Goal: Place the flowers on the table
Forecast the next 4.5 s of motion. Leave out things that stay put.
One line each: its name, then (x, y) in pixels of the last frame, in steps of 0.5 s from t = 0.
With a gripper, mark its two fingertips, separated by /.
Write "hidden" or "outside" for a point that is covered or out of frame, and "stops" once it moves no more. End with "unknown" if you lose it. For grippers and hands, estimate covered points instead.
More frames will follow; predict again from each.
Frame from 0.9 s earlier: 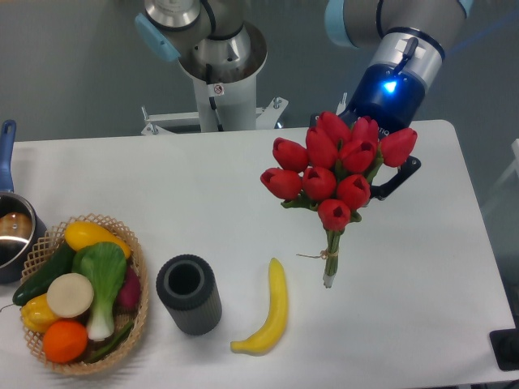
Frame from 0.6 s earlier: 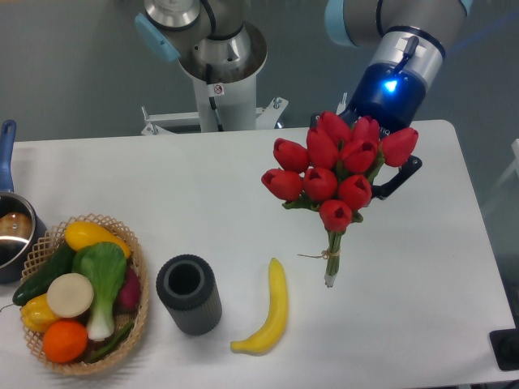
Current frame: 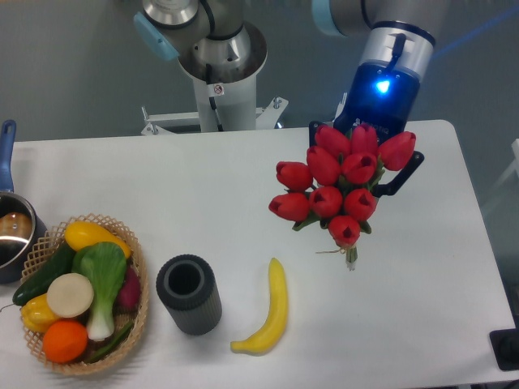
red tulip bouquet: (340, 186) (326, 211) (338, 232) (354, 225) (368, 229) (383, 245) (395, 259) (396, 261) stops
gripper: (359, 220)/(325, 209) (352, 225)/(319, 219) (369, 226)/(340, 225) (379, 207)/(353, 207) (386, 212)/(362, 212) (402, 231)/(379, 231) (406, 242)/(381, 243) (430, 238)/(385, 240) (464, 219)/(416, 223) (483, 197)/(434, 190)

